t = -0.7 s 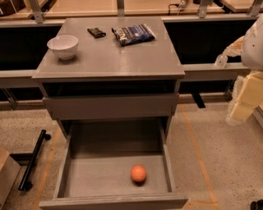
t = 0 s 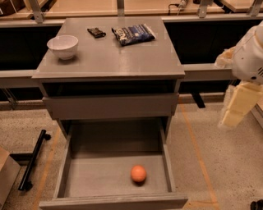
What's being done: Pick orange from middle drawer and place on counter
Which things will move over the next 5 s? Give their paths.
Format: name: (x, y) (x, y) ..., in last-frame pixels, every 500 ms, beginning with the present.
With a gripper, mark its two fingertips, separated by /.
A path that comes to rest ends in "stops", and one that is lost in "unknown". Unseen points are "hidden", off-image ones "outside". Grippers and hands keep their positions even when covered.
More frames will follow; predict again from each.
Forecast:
robot gripper: (223, 127)/(216, 64) (213, 132)/(209, 73) (203, 137)/(202, 83) (195, 145)/(196, 91) (183, 154)/(189, 105) (179, 156)/(186, 108) (167, 164)/(175, 120) (162, 167)/(170, 126) (155, 172)/(163, 133) (148, 176)/(155, 140) (142, 182)/(150, 147)

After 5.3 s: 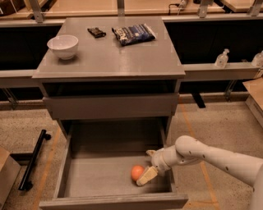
orange: (138, 174) (138, 173) (138, 173) (138, 169) (142, 154) (149, 128) (157, 93) (161, 81) (160, 76) (154, 57) (148, 49)
robot gripper: (139, 184)/(147, 152) (136, 185)/(144, 159) (133, 183)/(141, 165) (133, 178)/(140, 162) (138, 162)/(143, 146) (146, 137)/(149, 119) (154, 103)/(157, 83) (157, 92)/(160, 71) (155, 86)/(159, 65) (148, 68)/(152, 47) (143, 59)/(148, 38)

